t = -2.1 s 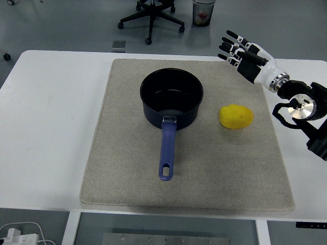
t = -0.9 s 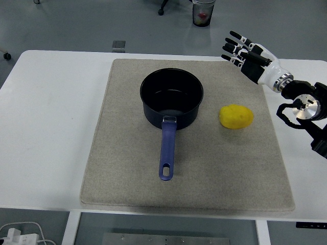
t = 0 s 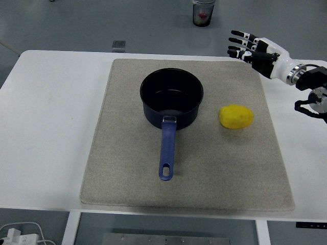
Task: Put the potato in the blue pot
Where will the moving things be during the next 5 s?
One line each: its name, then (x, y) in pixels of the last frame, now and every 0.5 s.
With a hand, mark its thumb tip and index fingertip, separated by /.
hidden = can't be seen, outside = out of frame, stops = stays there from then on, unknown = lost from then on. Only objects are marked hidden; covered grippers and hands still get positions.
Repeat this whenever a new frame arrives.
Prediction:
yellow potato: (236, 116) (236, 116) (236, 116) (236, 116) (236, 116) (236, 116) (235, 115) (234, 113) (234, 102) (231, 67) (206, 55)
five-fingered robot hand: (230, 55)/(231, 32) (221, 68)/(221, 42) (225, 87)/(217, 57) (232, 104)/(219, 75) (241, 120)/(225, 92) (239, 128)/(224, 99) (234, 127)/(220, 100) (231, 124)/(220, 102) (230, 114)/(221, 91) (226, 80)/(219, 54) (202, 68)/(196, 40)

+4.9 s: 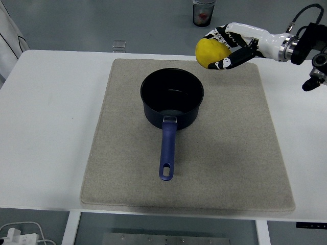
yellow potato: (213, 53) (182, 62) (167, 86) (169, 88) (170, 90) (159, 104) stops
five-fingered robot hand: (208, 66)/(203, 38) (178, 76)/(171, 47) (165, 98)/(156, 71) (167, 100)/(159, 74) (169, 101)/(158, 72) (167, 93)/(154, 61) (172, 61)/(166, 29) (214, 38)/(214, 11) (255, 39)/(247, 17) (258, 45)/(250, 27) (254, 52)/(246, 33)

